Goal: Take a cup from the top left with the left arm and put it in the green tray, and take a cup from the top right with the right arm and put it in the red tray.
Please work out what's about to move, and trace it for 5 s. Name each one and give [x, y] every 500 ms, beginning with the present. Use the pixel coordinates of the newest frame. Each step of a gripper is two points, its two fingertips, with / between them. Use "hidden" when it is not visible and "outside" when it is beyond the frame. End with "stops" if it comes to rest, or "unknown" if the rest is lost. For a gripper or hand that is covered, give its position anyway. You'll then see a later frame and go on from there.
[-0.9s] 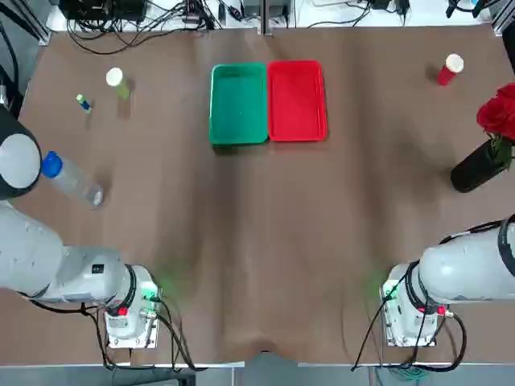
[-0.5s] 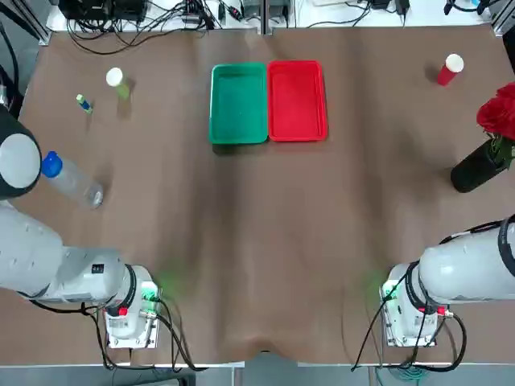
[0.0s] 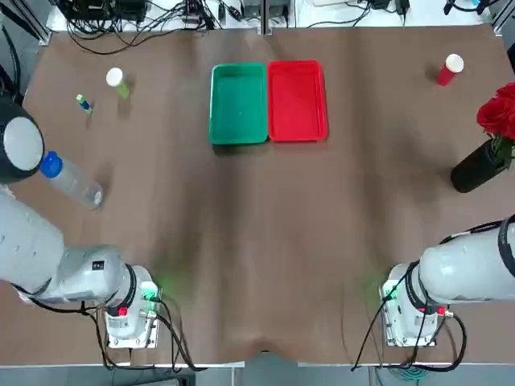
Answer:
green paper cup: [118, 83] [118, 83] [118, 83] [118, 83] [119, 83] [129, 78] [145, 70] [166, 66] [202, 81] [227, 94] [231, 98]
red paper cup: [450, 69] [450, 69] [450, 69] [450, 69] [449, 70] [446, 70] [441, 70] [428, 67] [384, 54] [339, 56] [308, 79]
left gripper: outside [74, 24]/[100, 19] [95, 51]/[120, 46] [106, 71]/[128, 66] [110, 81]/[128, 75] [121, 76]/[137, 71] [135, 65]/[152, 60] [155, 59]/[172, 55] [193, 74]/[210, 72] [218, 87]/[235, 85] [222, 91]/[240, 90]
right gripper: [447, 14]/[480, 14] [449, 12]/[481, 13] [440, 30]/[467, 34] [438, 50]/[465, 56] [441, 61]/[464, 68] [440, 62]/[459, 68] [435, 60]/[453, 65] [423, 55]/[440, 60] [379, 39]/[397, 44] [335, 41]/[352, 46] [303, 68]/[320, 73]

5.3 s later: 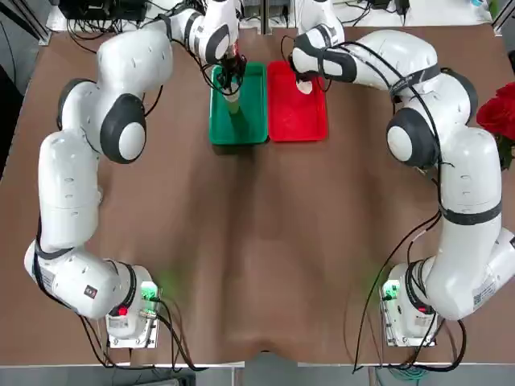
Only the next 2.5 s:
left gripper: [222, 91]/[241, 89] [203, 50]/[226, 42] outside outside outside outside
right gripper: [296, 81]/[314, 86] [291, 82]/[311, 88] [298, 64]/[320, 72] [372, 7]/[394, 12] outside outside

